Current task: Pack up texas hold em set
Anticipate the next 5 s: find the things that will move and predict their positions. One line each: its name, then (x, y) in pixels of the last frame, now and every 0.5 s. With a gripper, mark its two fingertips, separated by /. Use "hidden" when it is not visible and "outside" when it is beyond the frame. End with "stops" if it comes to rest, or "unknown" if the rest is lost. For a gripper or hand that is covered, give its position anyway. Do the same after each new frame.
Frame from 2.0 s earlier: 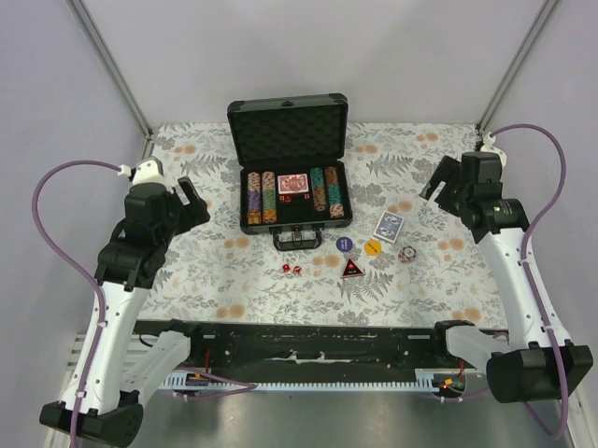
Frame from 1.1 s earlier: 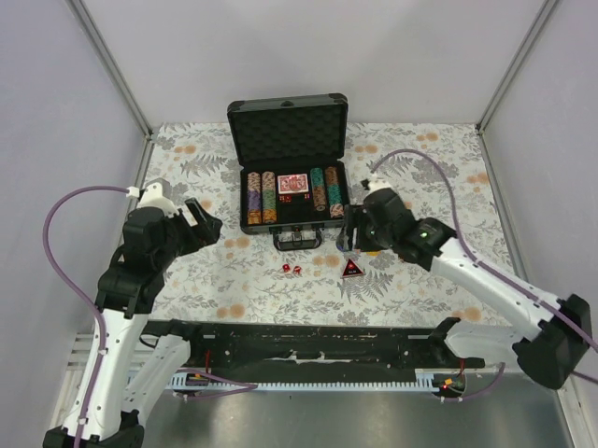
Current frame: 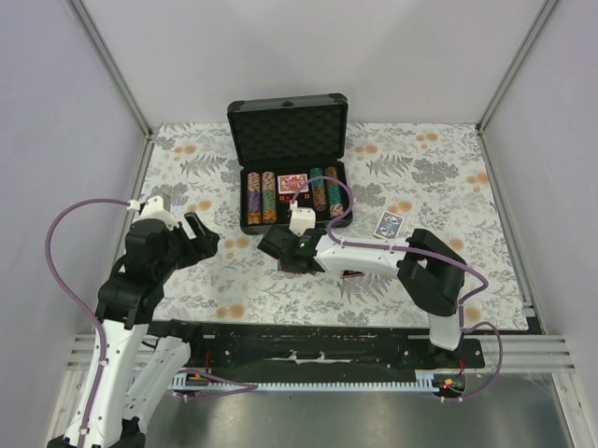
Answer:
robot's left gripper: (190, 244)/(216, 235) (190, 244)/(216, 235) (190, 244)/(216, 235) (193, 243)/(219, 234) (197, 241)/(223, 232) (202, 239)/(227, 231) stops
robot's right gripper: (288, 262)/(302, 263) (297, 267)/(305, 268) (298, 266)/(303, 266) (294, 236)/(299, 236) (296, 196)/(301, 195) (295, 192)/(299, 191) (296, 195)/(300, 194) (297, 197)/(301, 197) (297, 197)/(303, 196) stops

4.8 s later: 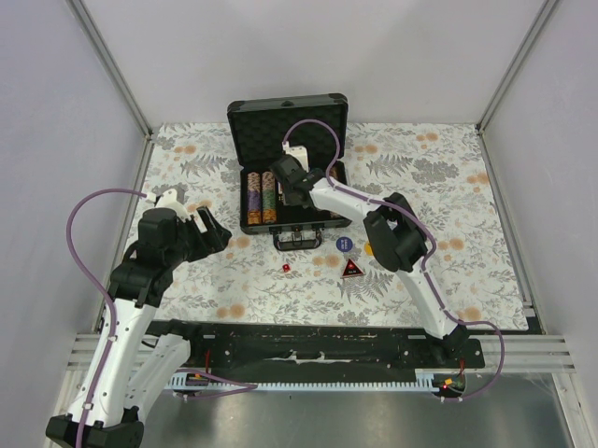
robot's right gripper: (294, 197)/(305, 195) (300, 190)/(300, 190) (296, 194)/(296, 194) (298, 197)/(298, 197) (294, 196)/(294, 196) (293, 195)/(300, 194) (274, 250)/(289, 244) (277, 265)/(291, 258) (280, 265)/(290, 260) stops

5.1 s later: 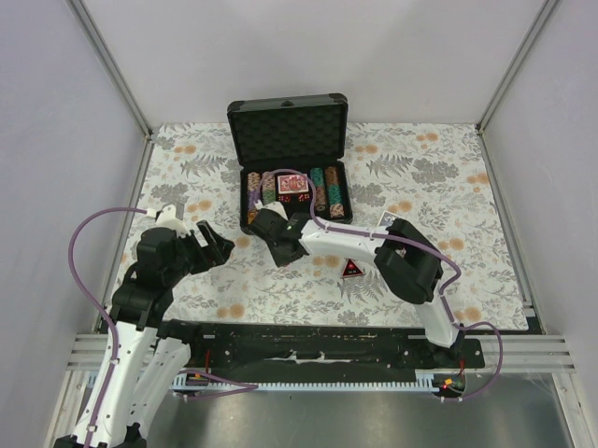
red die: (285, 262) hidden hidden hidden hidden hidden hidden hidden hidden (294, 198) (294, 198)
robot's right gripper: (284, 259)/(288, 257) (294, 199)/(298, 199) (294, 198)/(298, 197) (293, 193)/(297, 192) (293, 194)/(297, 194) (291, 194)/(298, 193) (291, 192)/(297, 191) (294, 193)/(295, 192) (294, 192)/(296, 192) (290, 185)/(294, 184) (297, 192)/(297, 192)

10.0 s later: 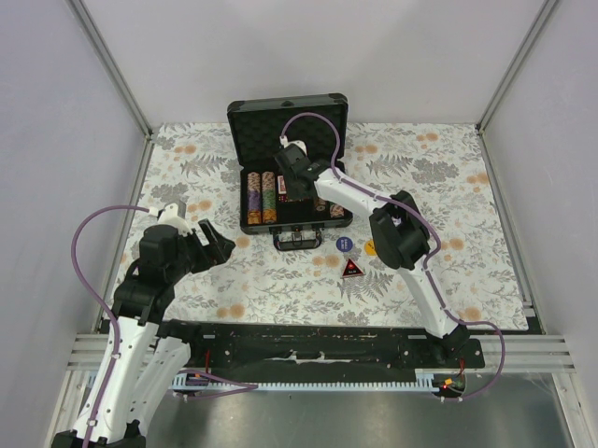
robot's left gripper: (209, 251)/(232, 243) (209, 251)/(232, 243) (209, 251)/(232, 243) (209, 251)/(232, 243) (209, 251)/(232, 243) (209, 251)/(232, 243) (209, 251)/(232, 243) (219, 249)/(242, 243) (247, 206)/(270, 210) (282, 179)/(298, 196) (286, 191)/(290, 201)
robot's right gripper: (296, 195)/(297, 195) (293, 191)/(295, 191) (293, 193)/(295, 192) (295, 195)/(296, 195) (295, 194)/(296, 194) (296, 190)/(297, 189) (295, 192)/(297, 191) (294, 180)/(301, 179) (326, 183)/(344, 181) (373, 209)/(396, 211) (388, 215)/(410, 219)

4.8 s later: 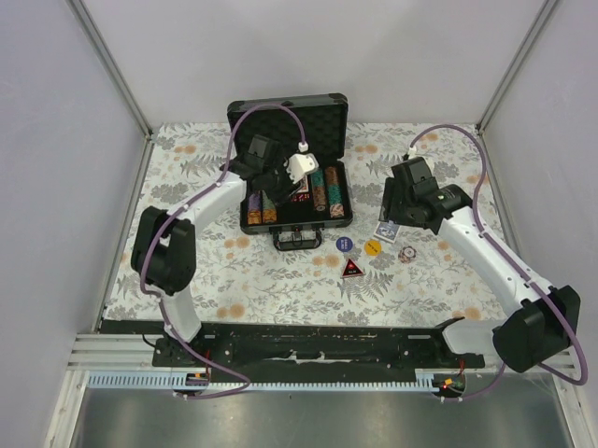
robot's left gripper: (286, 188)/(291, 198) (289, 183)/(294, 203) (291, 190)/(293, 212) (294, 194)/(295, 214) (297, 197)/(297, 212) (298, 191)/(298, 215) (296, 186)/(296, 212) (290, 163)/(296, 189) (288, 159)/(311, 174) (278, 205)/(301, 202) (265, 219)/(290, 214)
robot's right gripper: (384, 216)/(407, 219) (393, 213)/(415, 218) (397, 211)/(420, 218) (400, 212)/(423, 219) (401, 215)/(423, 221) (401, 215)/(423, 221) (398, 215)/(420, 222) (395, 216)/(415, 223) (380, 223)/(409, 232) (378, 214)/(405, 224) (381, 219)/(399, 228)

